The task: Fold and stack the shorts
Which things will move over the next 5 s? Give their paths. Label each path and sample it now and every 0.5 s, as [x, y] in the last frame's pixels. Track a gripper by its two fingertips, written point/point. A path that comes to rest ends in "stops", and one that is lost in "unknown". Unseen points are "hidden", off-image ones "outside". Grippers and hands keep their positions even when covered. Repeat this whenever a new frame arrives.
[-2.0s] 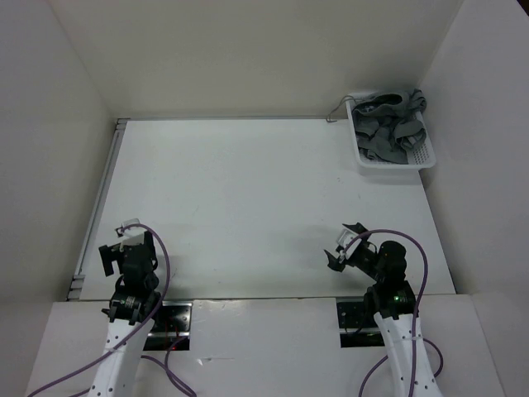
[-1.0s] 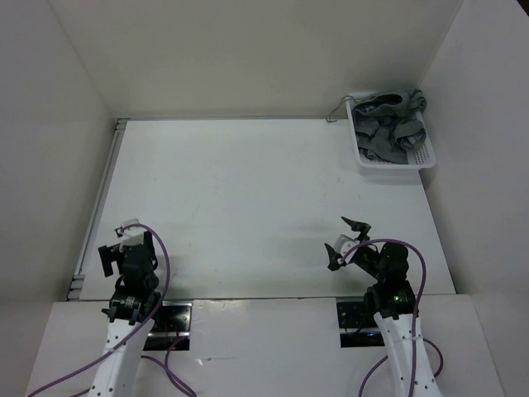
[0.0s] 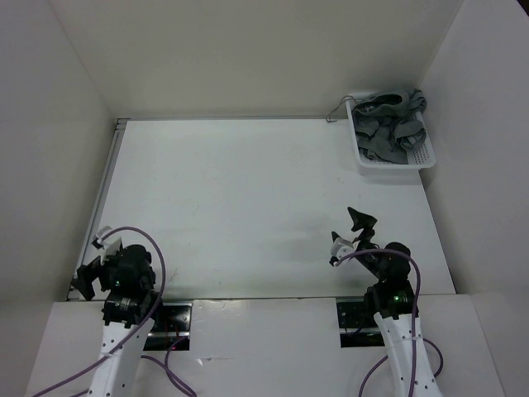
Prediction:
grey drawstring shorts: [388, 126] [388, 126] [388, 126] [388, 126] [388, 126] [388, 125] [387, 114] [330, 65] [265, 113] [244, 205] [242, 214]
robot's left gripper: [71, 281]/[96, 260] [105, 221]/[137, 210] [127, 195]/[158, 193] [152, 171]/[179, 173] [159, 195]/[185, 199] [156, 202]/[183, 207] [154, 214]/[180, 219] [165, 215]/[189, 226] [134, 170]/[164, 172] [132, 187]/[162, 189] [151, 236]/[178, 245]
robot's right gripper: [332, 231]/[347, 208] [349, 203]/[379, 185] [348, 122]/[379, 120] [375, 90]/[401, 99] [388, 99]/[403, 108] [390, 109]/[390, 109] [399, 68]/[399, 68] outside [293, 4]/[293, 4] [267, 145]/[294, 139] [287, 209]/[305, 201]

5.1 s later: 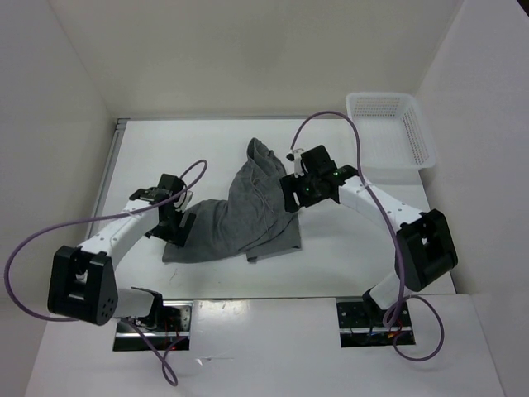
grey drawstring shorts: [242, 214] [242, 214] [242, 211] [243, 182] [237, 101] [236, 162] [228, 211] [226, 219] stops
robot's left gripper: [151, 237]/[177, 246] [155, 244]/[180, 252] [175, 251]/[175, 251] [174, 197]/[174, 197] [112, 68]/[112, 68] [155, 188]/[155, 188] [152, 235]/[152, 235] [136, 200]/[167, 208] [164, 172]/[189, 179] [183, 170]/[206, 177] [197, 175]/[207, 178]
robot's right gripper: [286, 209]/[304, 201] [283, 208]/[300, 201] [289, 208]/[292, 206] [273, 156]/[273, 156] [293, 26]/[293, 26] [291, 161]/[291, 161] [297, 236]/[299, 231] [284, 208]/[301, 191] [298, 178]/[319, 174] [292, 190]/[312, 186] [291, 207]/[300, 204]

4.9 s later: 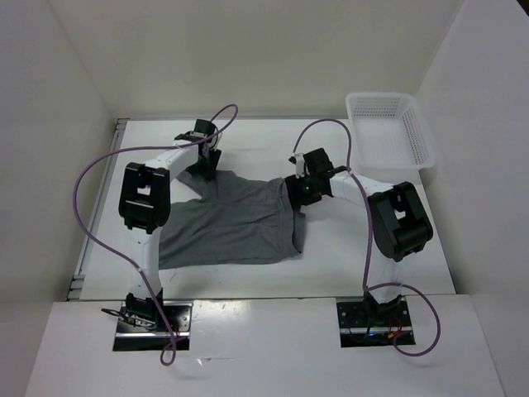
grey drawstring shorts: [226, 219] [226, 219] [228, 196] [225, 221] [225, 222] [225, 222] [225, 222] [225, 222] [228, 193] [232, 190] [233, 200]
robot's left gripper: [193, 174]/[208, 178] [203, 177]/[203, 177] [188, 160]/[188, 160] [174, 221]/[192, 230] [166, 187]/[186, 193] [157, 200]/[176, 201] [172, 211]/[177, 211] [177, 203]/[177, 203] [171, 144]/[171, 144] [164, 147]/[164, 147] [160, 210]/[182, 217]
robot's right gripper: [290, 207]/[301, 203] [296, 194]/[296, 194] [296, 149]/[296, 149] [304, 188]/[306, 186] [306, 190]/[321, 178] [297, 182]/[312, 178] [289, 186]/[303, 186] [293, 190]/[293, 190] [295, 142]/[295, 142] [302, 128]/[302, 128] [304, 192]/[318, 184]

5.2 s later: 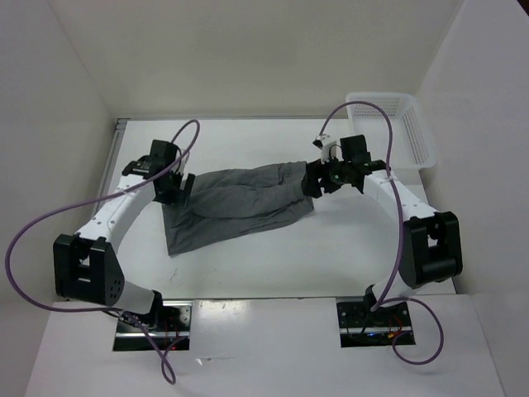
grey drawstring shorts: [234, 204] [234, 204] [234, 204] [234, 184] [230, 146] [226, 135] [234, 175] [253, 176] [254, 181] stops
robot's left gripper: [155, 199]/[181, 206] [158, 210]/[179, 210] [177, 212]/[185, 211] [169, 181]/[169, 181] [127, 97]/[127, 97] [82, 79]/[82, 79] [132, 93]/[132, 93] [182, 132]/[182, 132] [185, 189]/[200, 194] [169, 170]/[188, 172] [181, 188]/[195, 187]
robot's right gripper: [304, 192]/[319, 185] [297, 183]/[311, 179] [293, 179]/[300, 179] [291, 143]/[291, 143] [303, 84]/[303, 84] [330, 81]/[330, 81] [310, 112]/[310, 112] [310, 134]/[310, 134] [313, 172]/[318, 170] [309, 174]/[320, 170] [306, 169]/[317, 166]

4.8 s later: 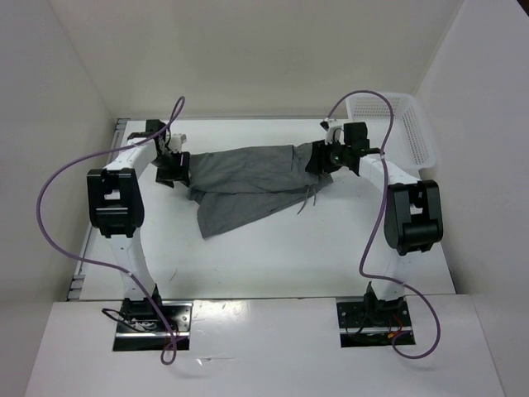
grey drawstring shorts: [255, 183] [256, 183] [257, 183] [259, 184] [257, 183] [256, 179] [258, 182] [262, 191] stops
robot's left gripper: [175, 186]/[190, 186] [187, 187]/[199, 186] [206, 194]/[212, 194] [208, 199]/[218, 202] [208, 196]/[208, 196] [186, 161]/[186, 161] [189, 175]/[189, 175] [196, 226]/[209, 235] [200, 228]/[216, 240] [201, 231]/[215, 241] [195, 210]/[211, 217]
robot's right gripper: [306, 169]/[317, 166] [307, 168]/[316, 166] [307, 168]/[316, 166] [307, 168]/[316, 166] [312, 167]/[312, 167] [310, 135]/[310, 135] [327, 145]/[327, 145] [324, 180]/[337, 175] [312, 182]/[329, 179] [313, 185]/[327, 184] [314, 186]/[330, 183]

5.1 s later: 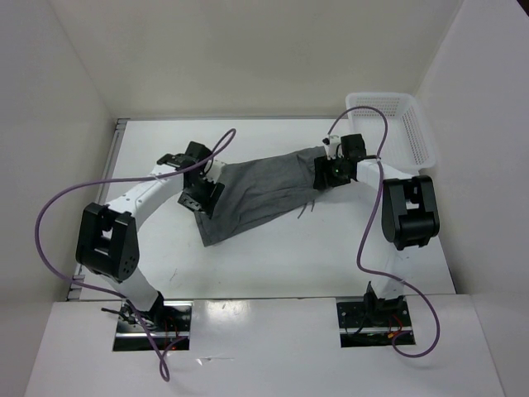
grey drawstring shorts: [261, 192] [261, 192] [262, 194] [257, 172] [249, 153] [248, 189] [248, 198] [247, 203] [248, 202] [249, 198] [247, 197]
robot's left gripper: [195, 211]/[211, 217] [194, 228]/[210, 230] [204, 239]/[207, 239] [202, 226]/[202, 226] [169, 111]/[169, 111] [180, 208]/[180, 208] [171, 229]/[176, 230] [163, 176]/[181, 179] [178, 191]/[193, 195] [178, 188]/[193, 191] [176, 184]/[191, 188]
robot's right gripper: [314, 187]/[330, 183] [315, 187]/[330, 183] [316, 188]/[329, 184] [316, 181]/[316, 181] [302, 98]/[302, 98] [308, 186]/[308, 186] [311, 209]/[328, 201] [314, 161]/[324, 155] [306, 183]/[306, 183] [310, 173]/[310, 173] [312, 155]/[330, 152]

